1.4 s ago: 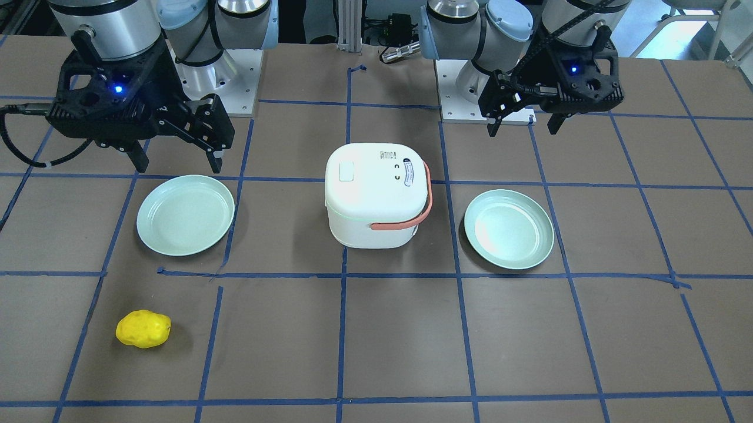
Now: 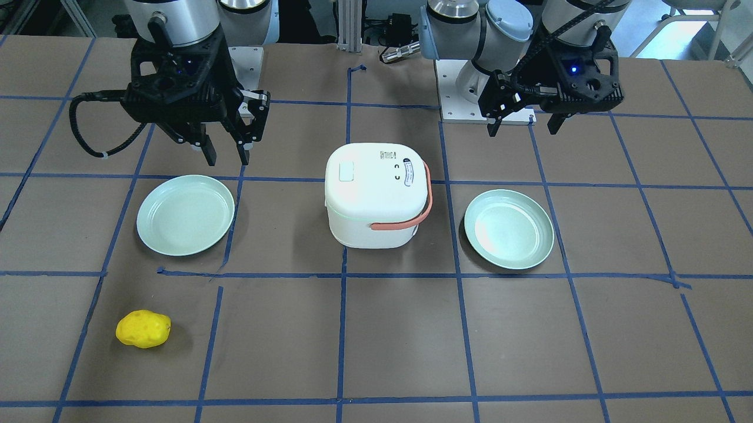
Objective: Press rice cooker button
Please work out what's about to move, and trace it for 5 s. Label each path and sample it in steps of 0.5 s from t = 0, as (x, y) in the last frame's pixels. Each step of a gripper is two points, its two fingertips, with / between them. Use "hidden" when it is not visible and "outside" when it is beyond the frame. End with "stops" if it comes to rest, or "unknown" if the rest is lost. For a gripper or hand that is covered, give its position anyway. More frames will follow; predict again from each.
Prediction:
white rice cooker lid: (376, 177) (376, 177) (376, 177) (376, 177) (377, 177) (379, 174) (380, 172) (401, 161) (428, 148) stops
robot's right gripper: (248, 161)/(206, 162) (263, 159)/(263, 159) (303, 160)/(302, 160) (332, 169)/(332, 169) (343, 173)/(343, 173) (345, 174)/(345, 174) (343, 173)/(343, 173) (322, 161)/(293, 160) (277, 155)/(215, 157) (213, 151)/(143, 155) (206, 151)/(135, 156)

